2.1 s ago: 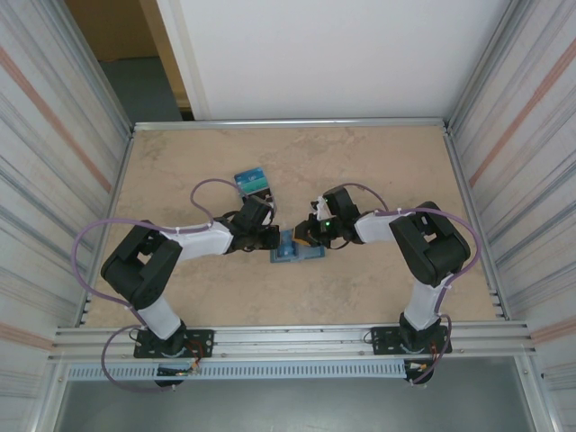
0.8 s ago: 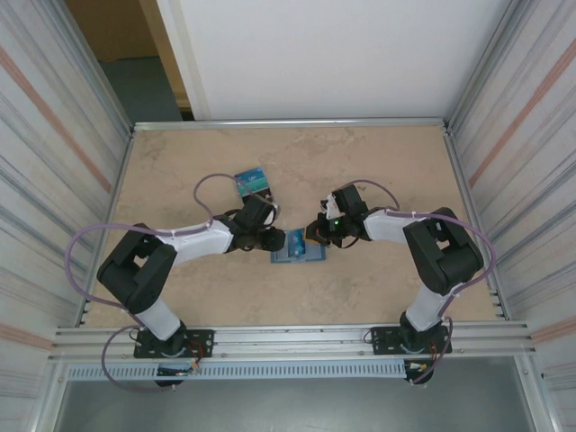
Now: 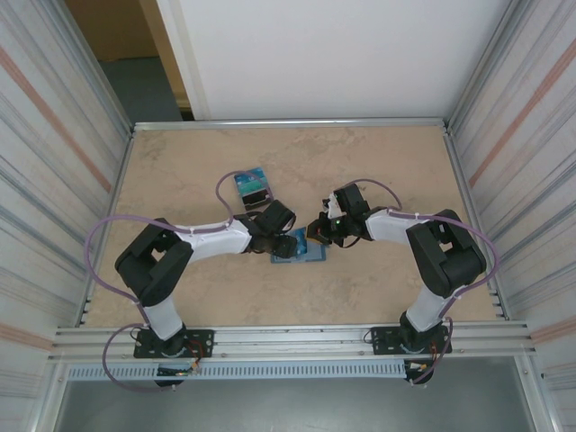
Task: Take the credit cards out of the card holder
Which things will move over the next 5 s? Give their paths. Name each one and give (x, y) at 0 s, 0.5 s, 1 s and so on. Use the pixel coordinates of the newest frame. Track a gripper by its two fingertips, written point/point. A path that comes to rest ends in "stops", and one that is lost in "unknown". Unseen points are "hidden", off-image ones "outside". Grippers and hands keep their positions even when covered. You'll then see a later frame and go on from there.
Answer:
blue credit card: (298, 242) (300, 242) (301, 235) (299, 221) (297, 213) (296, 210) (279, 195) (256, 169) (253, 173) stops
robot's left gripper: (276, 240)/(292, 245) (277, 240)/(292, 245) (274, 236)/(291, 241) (272, 214)/(288, 216) (290, 209)/(296, 211) (292, 208)/(292, 208) (275, 193)/(276, 193) (255, 166)/(255, 166) (251, 166)/(252, 166) (251, 170)/(251, 170) (248, 172)/(248, 173)
robot's right gripper: (306, 236)/(306, 236) (300, 239)/(301, 240) (312, 232)/(312, 232) (306, 219)/(306, 219) (297, 211)/(297, 211) (298, 208)/(299, 208) (306, 209)/(316, 209) (318, 203)/(343, 205) (329, 202)/(358, 205) stops

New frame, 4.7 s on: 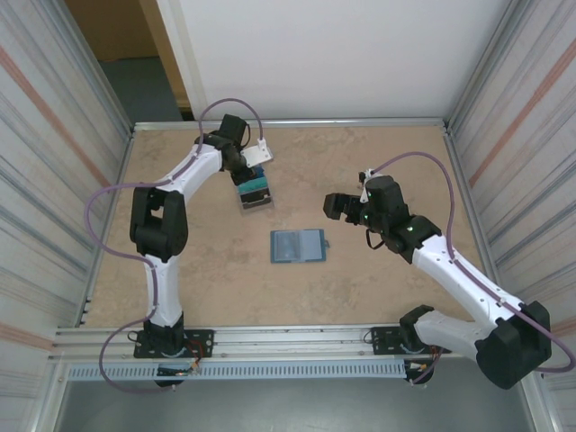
robot's left gripper: (250, 170)/(251, 171) (248, 173)/(248, 174) (252, 174)/(253, 174) (254, 174)/(255, 175) (256, 170)/(260, 175) (250, 160)/(255, 167) (235, 151)/(252, 167) (200, 182)/(233, 185) (205, 194)/(235, 191) (208, 195)/(237, 192) (226, 195)/(258, 201)
robot's right gripper: (329, 200)/(359, 203) (328, 200)/(358, 203) (329, 201)/(359, 205) (329, 200)/(360, 204) (329, 201)/(359, 205) (324, 200)/(354, 204) (305, 220)/(325, 219) (282, 248)/(294, 244) (278, 252)/(293, 247) (281, 252)/(292, 248) (291, 247)/(299, 244)

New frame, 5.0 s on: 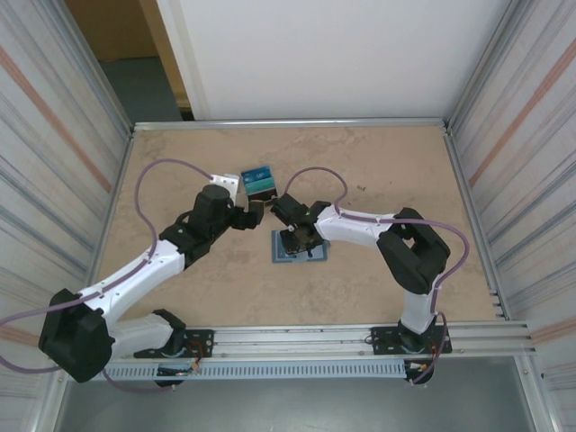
robot's left gripper: (226, 195)/(258, 200) (232, 196)/(264, 202) (249, 220)/(278, 228) (258, 238)/(280, 243) (265, 242)/(282, 246) stops
robot's right gripper: (291, 246)/(299, 244) (311, 244)/(319, 242) (322, 230)/(330, 230) (308, 232)/(313, 232) (299, 240)/(304, 241) (298, 240)/(301, 241) (299, 241)/(302, 242) (298, 242)/(301, 243) (297, 244)/(299, 244) (299, 242)/(299, 242) (305, 243)/(305, 243)

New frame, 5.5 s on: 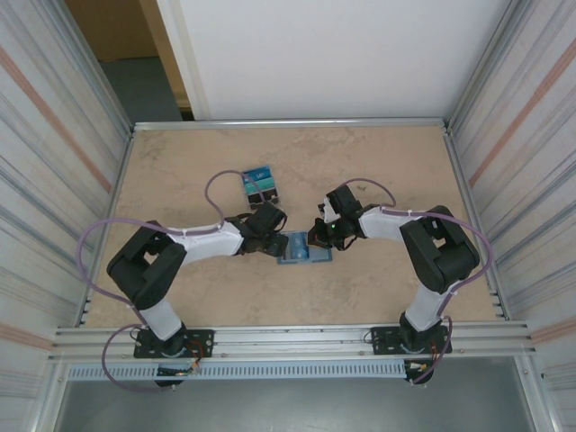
blue credit card: (298, 246) (299, 245) (300, 244) (301, 244) (308, 239) (315, 235) (316, 226) (305, 212) (297, 205) (293, 201) (276, 190)
robot's left gripper: (263, 235)/(283, 242) (268, 231)/(292, 242) (268, 231)/(292, 241) (269, 231)/(293, 241) (269, 231)/(292, 241) (267, 232)/(291, 242) (260, 218)/(289, 226) (274, 210)/(293, 213) (290, 204)/(299, 206) (295, 205)/(295, 205) (272, 191)/(273, 192)
robot's right gripper: (308, 243)/(308, 243) (309, 243)/(309, 243) (313, 238)/(313, 238) (306, 239)/(309, 240) (306, 238)/(307, 238) (321, 232)/(321, 232) (321, 222)/(321, 222) (311, 210)/(311, 210) (302, 201)/(302, 201) (299, 201)/(302, 203) (297, 207)/(309, 211)

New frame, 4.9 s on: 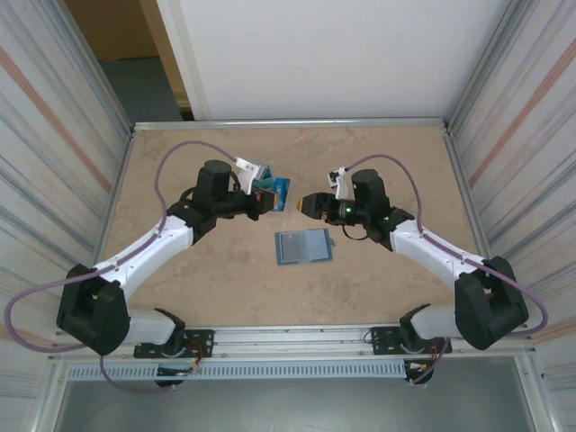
blue credit card: (279, 194) (266, 174) (260, 168) (258, 171) stops
robot's left gripper: (278, 195)/(278, 195) (262, 169)/(262, 169) (259, 169)/(260, 169) (255, 172)/(255, 173) (252, 171)/(255, 177) (248, 161)/(261, 182) (224, 169)/(253, 182) (215, 183)/(245, 185) stops
robot's right gripper: (298, 205)/(308, 209) (293, 211)/(312, 213) (293, 220)/(315, 220) (294, 219)/(317, 220) (294, 220)/(317, 220) (291, 227)/(308, 225) (285, 244)/(297, 240) (283, 251)/(294, 246) (281, 251)/(293, 246) (283, 251)/(294, 247) (288, 248)/(293, 247)

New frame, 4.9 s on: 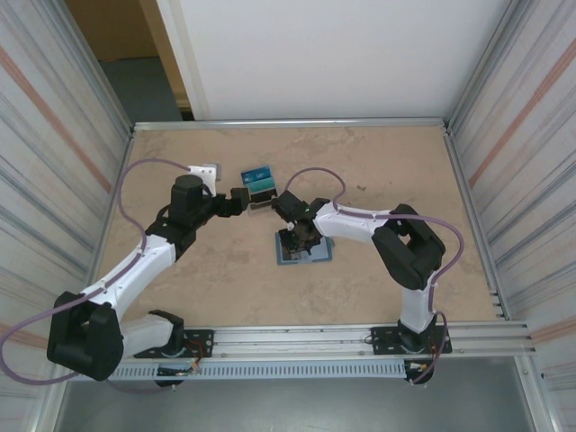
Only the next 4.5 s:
robot's left gripper: (216, 187)/(245, 188) (230, 191)/(260, 197) (232, 194)/(263, 201) (254, 218)/(282, 230) (254, 236)/(281, 248) (253, 242)/(278, 253) stops
robot's right gripper: (289, 248)/(294, 247) (287, 248)/(291, 247) (304, 244)/(312, 243) (325, 242)/(332, 242) (317, 230)/(324, 231) (301, 241)/(306, 242) (297, 243)/(302, 244) (296, 239)/(300, 240) (298, 243)/(301, 244) (297, 244)/(299, 244)

